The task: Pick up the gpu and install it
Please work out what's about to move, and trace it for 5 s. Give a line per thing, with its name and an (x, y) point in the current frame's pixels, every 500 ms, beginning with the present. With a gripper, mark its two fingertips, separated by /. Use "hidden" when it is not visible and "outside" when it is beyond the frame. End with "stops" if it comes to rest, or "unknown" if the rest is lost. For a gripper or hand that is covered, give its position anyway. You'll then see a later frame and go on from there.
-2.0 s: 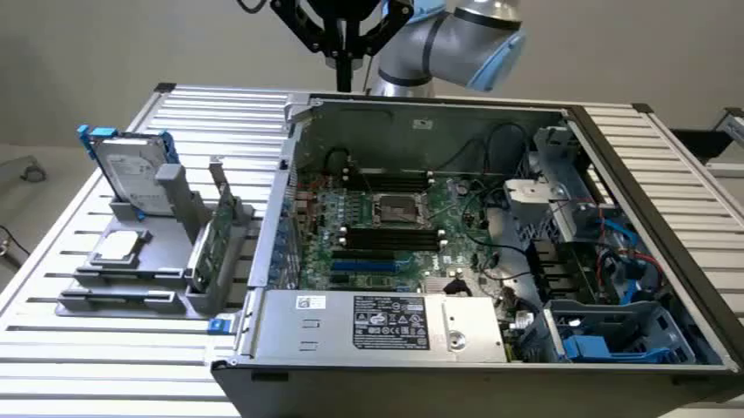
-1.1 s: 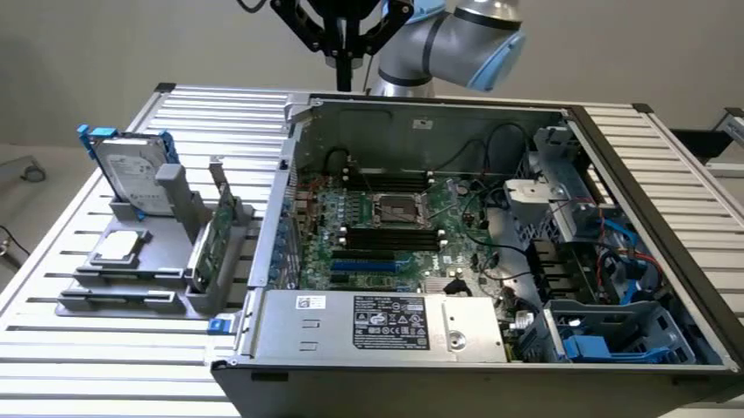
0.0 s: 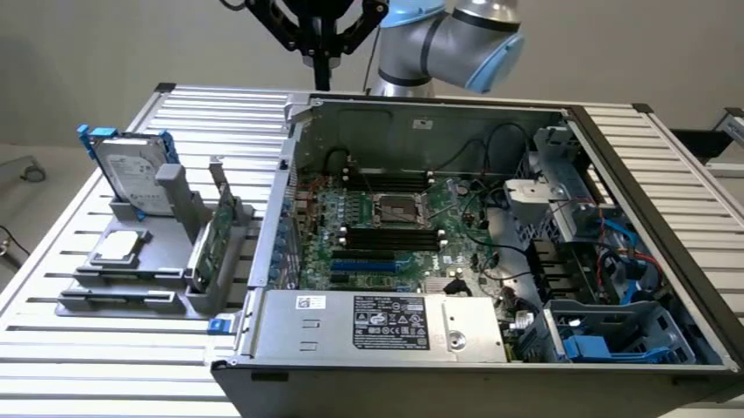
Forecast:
gripper: (324, 86)/(324, 86) (303, 87)/(302, 87) (281, 90)/(281, 90) (260, 94)/(260, 94) (239, 98)/(239, 98) (219, 103)/(219, 103) (200, 109)/(199, 109) (188, 116)/(187, 116) (187, 123)/(186, 123) stops

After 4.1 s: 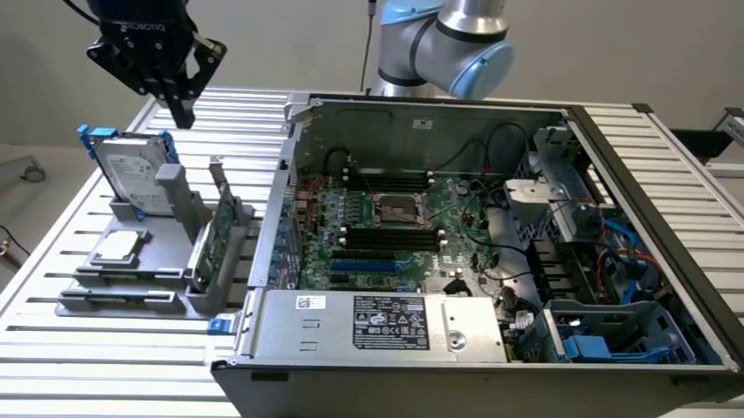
gripper: (187, 124)/(186, 124) (186, 128)/(186, 128) (186, 128)/(186, 128) (186, 128)/(186, 128) (190, 128)/(182, 128) (199, 129)/(174, 129) (202, 137)/(173, 135) (204, 144)/(175, 143) (205, 151)/(177, 150) (207, 158)/(179, 157) (209, 164)/(181, 163)

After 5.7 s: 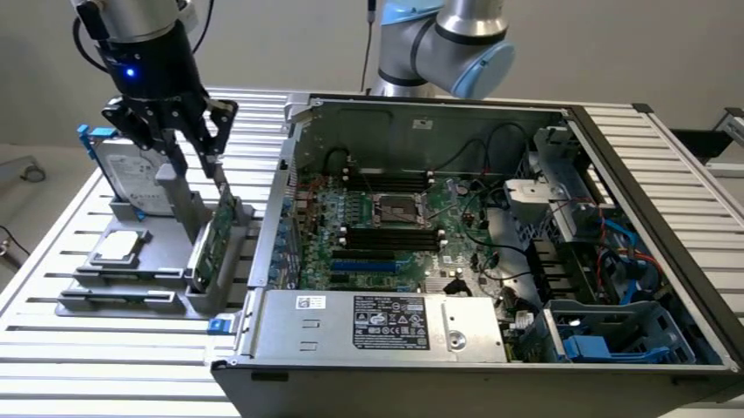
gripper: (211, 174)/(184, 173) (212, 181)/(185, 180) (212, 188)/(186, 187) (211, 196)/(185, 195) (211, 203)/(185, 202) (212, 210)/(187, 209) (214, 216)/(188, 215) (215, 221)/(190, 220) (217, 226)/(192, 225) (218, 230)/(194, 230) (220, 233)/(195, 232)

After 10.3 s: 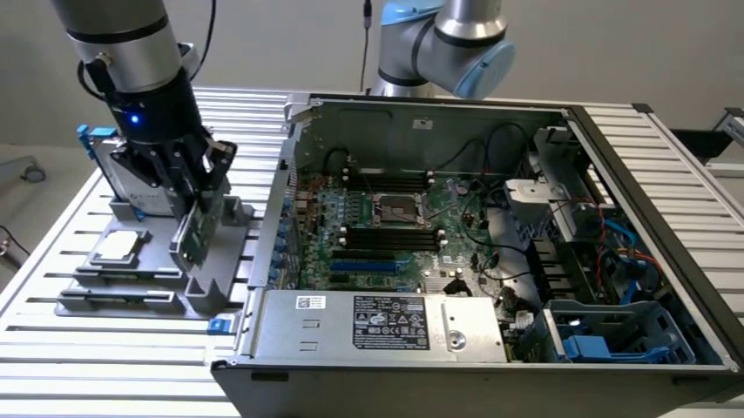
green graphics card: (198, 219) (193, 207) (189, 195) (188, 182) (196, 167) (207, 152) (220, 142) (237, 140) (255, 138) (274, 139) (297, 144)
gripper: (205, 208)/(192, 208) (201, 195)/(187, 195) (195, 182)/(181, 181) (197, 167)/(182, 167) (206, 152)/(191, 151) (216, 135)/(200, 134) (227, 119)/(210, 118) (244, 115)/(227, 114) (264, 115)/(248, 114) (286, 116)/(269, 114) (308, 117)/(292, 115)

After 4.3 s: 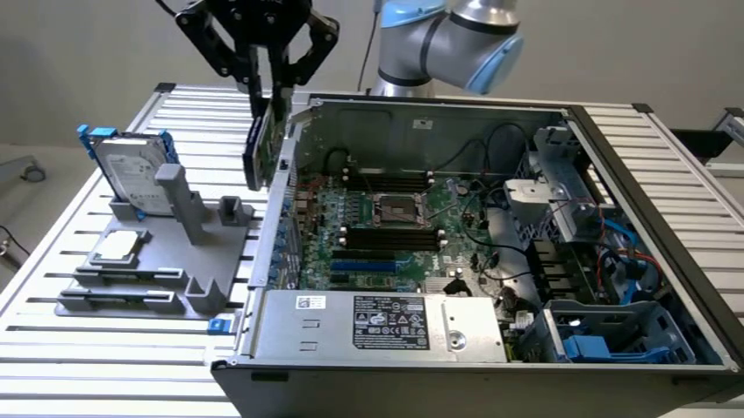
green graphics card: (265, 137) (288, 142) (311, 146) (334, 151) (357, 156) (381, 163) (402, 168) (414, 174) (423, 179) stops
gripper: (277, 115)/(260, 114) (299, 116)/(283, 114) (322, 119)/(305, 118) (344, 127)/(328, 126) (365, 135)/(350, 134) (386, 142)/(371, 141) (406, 149)/(391, 148) (424, 156)/(410, 154) (427, 162)/(413, 161) stops

